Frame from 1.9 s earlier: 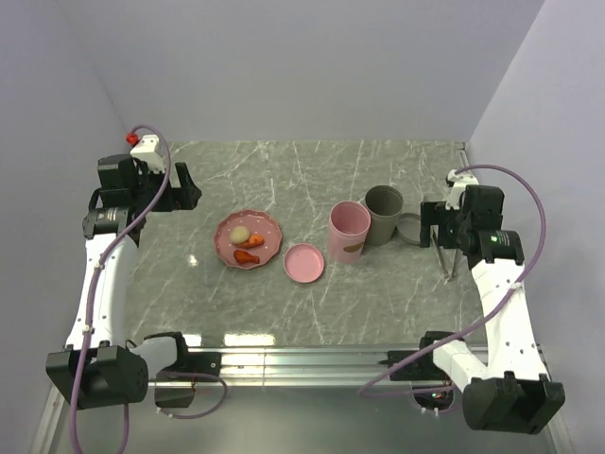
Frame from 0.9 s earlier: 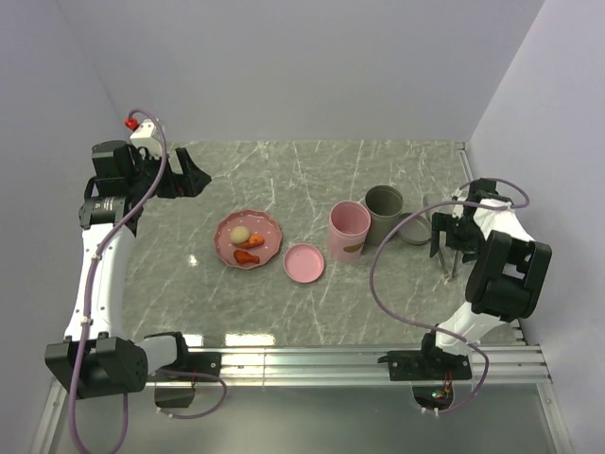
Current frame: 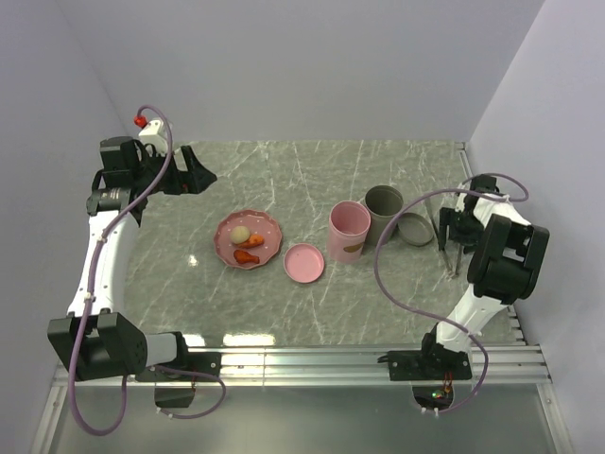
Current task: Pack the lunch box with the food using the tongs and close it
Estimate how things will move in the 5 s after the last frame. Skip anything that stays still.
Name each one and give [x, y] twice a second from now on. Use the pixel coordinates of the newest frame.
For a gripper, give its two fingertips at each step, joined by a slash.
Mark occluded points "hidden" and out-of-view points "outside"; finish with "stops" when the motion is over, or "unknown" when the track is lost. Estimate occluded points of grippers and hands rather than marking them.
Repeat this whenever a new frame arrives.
metal tongs: [448, 233] [450, 224] [450, 222] [450, 221] [456, 212] [453, 184] [410, 166] [335, 168] [299, 193] [266, 219] [259, 226]
robot's left gripper: [188, 176]/[215, 176] [189, 176]/[215, 177] [191, 179]/[216, 178] [192, 180]/[216, 178] [192, 181]/[215, 179] [194, 181]/[215, 179] [195, 174]/[215, 174] [184, 175]/[203, 172] [168, 182]/[189, 175] [164, 184]/[185, 175] [164, 187]/[184, 178]
robot's right gripper: [441, 249]/[463, 252] [442, 238]/[463, 241] [440, 234]/[464, 236] [441, 231]/[461, 233] [445, 220]/[463, 223] [451, 197]/[469, 199] [414, 174]/[431, 170] [342, 183]/[354, 171] [288, 210]/[300, 196] [270, 233]/[281, 219] [265, 239]/[275, 226]

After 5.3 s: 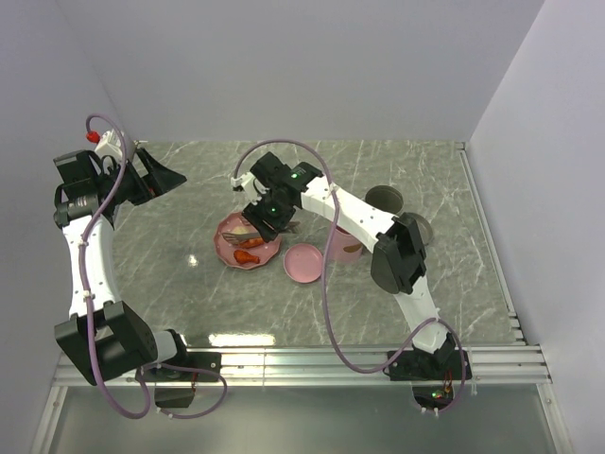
metal tongs: [256, 230] [257, 230] [265, 211] [312, 199] [364, 211] [376, 223] [373, 221] [333, 217] [287, 234] [270, 246] [268, 246]
round beige bun: [240, 234] [240, 231] [240, 206] [280, 183] [334, 190] [350, 204] [347, 224] hidden hidden hidden hidden
robot's right gripper: [265, 241]/[276, 228] [266, 242]/[275, 231] [266, 226]/[274, 216] [322, 200]/[333, 188] [376, 225]/[389, 216] [380, 237]/[392, 229] [378, 238]/[394, 228] [347, 218]/[360, 206] [294, 249]/[300, 237] [283, 259]/[288, 247] [280, 259]/[284, 247]

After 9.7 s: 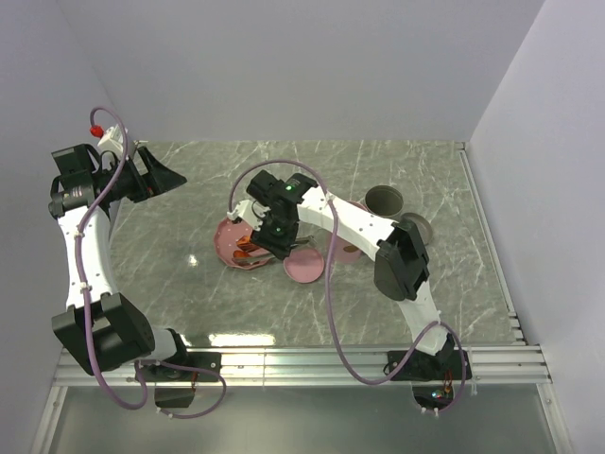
metal tongs: [268, 251] [268, 250] [268, 226] [325, 168] [389, 183] [410, 195] [409, 198] [384, 182] [300, 208] [275, 232] [275, 233]
red-brown toy drumstick: [246, 256] [246, 255] [241, 227] [288, 155] [358, 167] [382, 180] hidden hidden hidden hidden hidden
robot's right gripper: [280, 259]/[284, 247] [280, 258]/[283, 248] [277, 238]/[282, 229] [324, 184]/[330, 176] [392, 196]/[401, 191] [411, 207]/[420, 203] [409, 212]/[421, 207] [386, 195]/[399, 186] [314, 222]/[321, 209] [290, 241]/[294, 226] [289, 242]/[293, 226]

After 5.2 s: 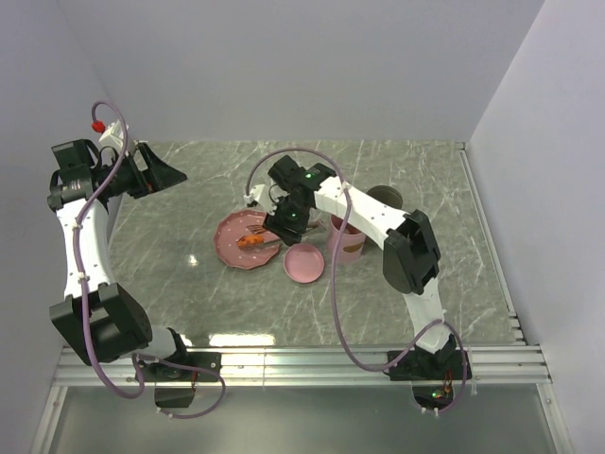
metal tongs: [275, 234] [274, 237] [271, 230] [269, 219] [324, 190] [386, 190] [408, 199] [409, 197] [370, 185] [299, 173] [258, 196]
orange toy chicken wing: [251, 241] [251, 240] [248, 232] [245, 220] [290, 182] [354, 175] [382, 187] hidden hidden hidden hidden
robot's left gripper: [166, 183]/[185, 176] [166, 185]/[185, 177] [166, 184]/[185, 176] [166, 184]/[185, 176] [167, 185]/[186, 177] [172, 180]/[190, 172] [172, 179]/[190, 171] [171, 177]/[189, 170] [171, 177]/[189, 169] [156, 172]/[172, 160] [155, 170]/[172, 159]
robot's right gripper: [288, 245]/[292, 230] [285, 245]/[288, 235] [282, 240]/[285, 232] [280, 227]/[283, 218] [327, 189]/[332, 180] [396, 204]/[405, 197] [413, 213]/[422, 207] [410, 216]/[424, 207] [382, 195]/[394, 186] [305, 188]/[316, 180] [255, 202]/[266, 196]

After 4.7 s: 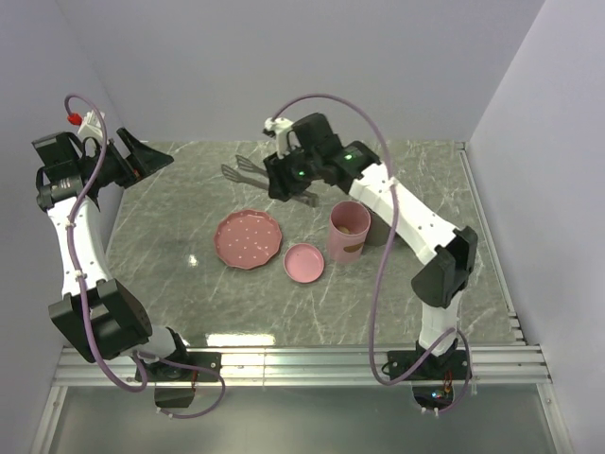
metal tongs: [265, 182] [253, 209] [262, 243] [255, 244] [253, 248] stops
robot's left gripper: [155, 169]/[171, 158] [155, 171]/[172, 160] [156, 175]/[173, 164] [155, 175]/[173, 165] [155, 177]/[173, 167] [155, 178]/[173, 168] [154, 176]/[172, 166] [155, 175]/[174, 169] [157, 177]/[177, 175] [201, 189]/[217, 211] [266, 245]/[261, 273]
robot's right gripper: [270, 194]/[281, 186] [248, 221]/[260, 217] [257, 250]/[269, 246] [246, 255]/[262, 250] [243, 258]/[264, 252] [244, 258]/[267, 252] [238, 250]/[267, 243] [260, 248]/[282, 223] [282, 292]/[291, 262] [293, 277]/[304, 249] [344, 221]/[365, 201]

